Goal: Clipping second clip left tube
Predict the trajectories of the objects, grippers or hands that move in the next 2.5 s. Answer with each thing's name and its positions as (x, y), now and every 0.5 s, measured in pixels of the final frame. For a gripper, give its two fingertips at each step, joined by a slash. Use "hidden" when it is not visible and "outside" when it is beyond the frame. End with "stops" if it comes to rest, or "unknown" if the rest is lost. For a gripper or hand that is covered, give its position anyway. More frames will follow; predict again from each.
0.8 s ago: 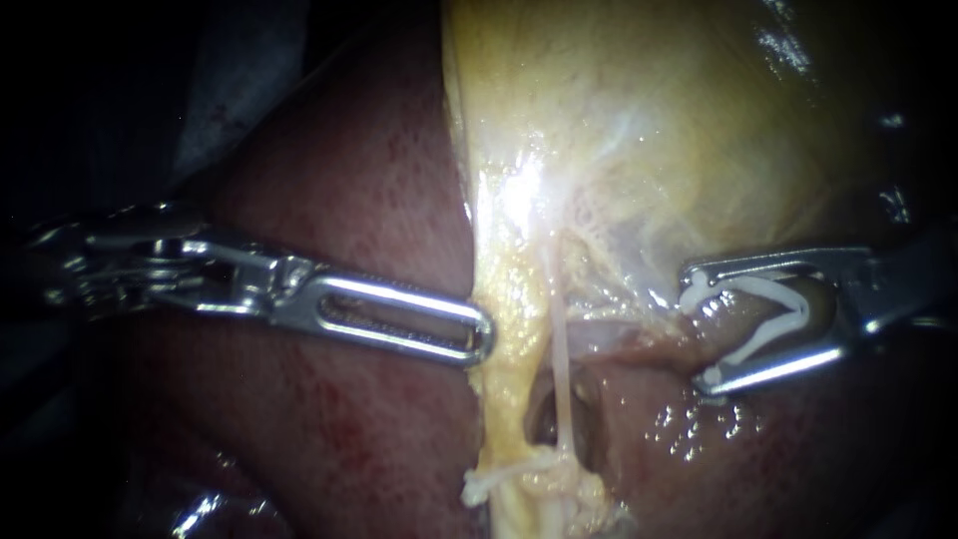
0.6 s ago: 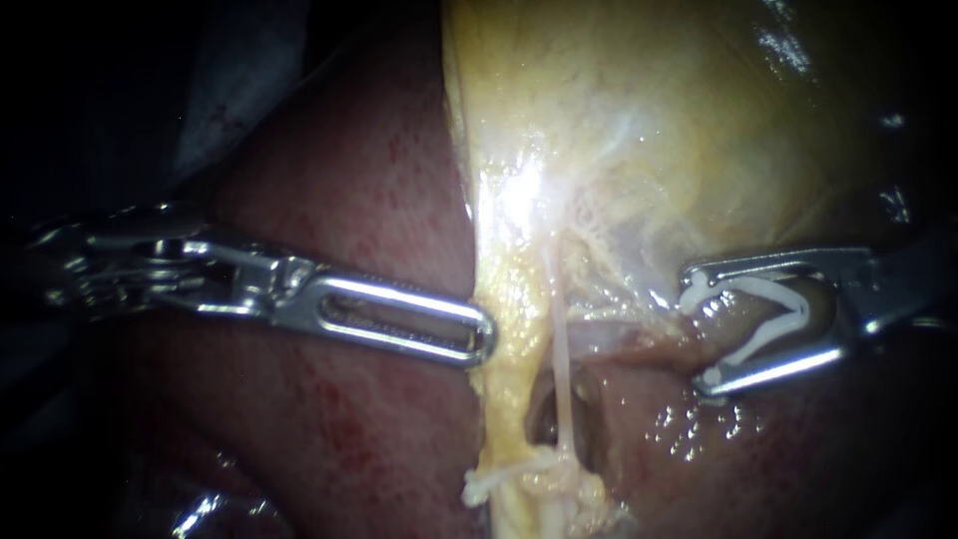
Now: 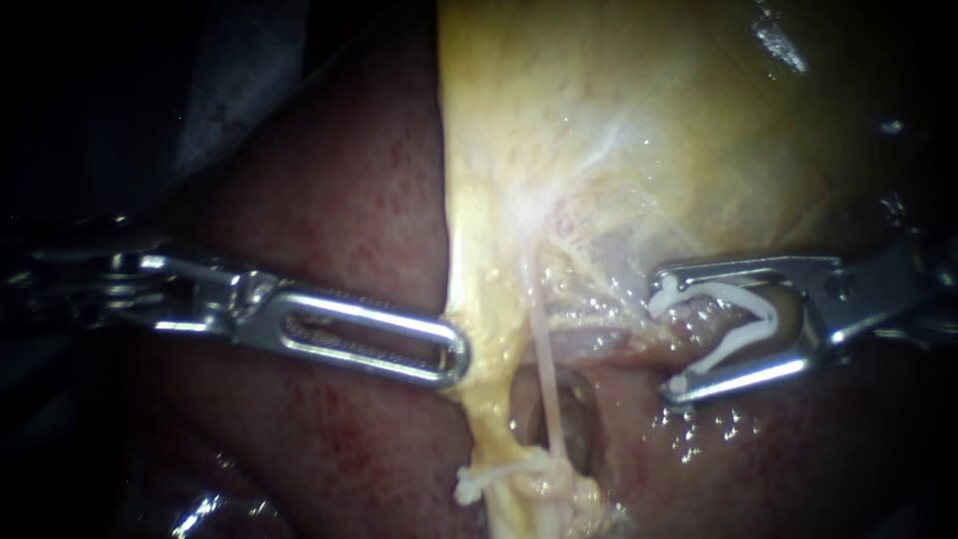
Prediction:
white surgical clip: (717, 331) (607, 392) (548, 425) (512, 438) (489, 447) (476, 455)
left gripper: (467, 359)/(463, 349) (451, 349)/(447, 338) (448, 347)/(443, 337) (452, 351)/(447, 340) stops
right gripper: (651, 281)/(665, 397) (549, 348)/(556, 461) (497, 385)/(495, 493) (460, 404)/(466, 501) (439, 416)/(445, 505) (427, 440)/(430, 488)

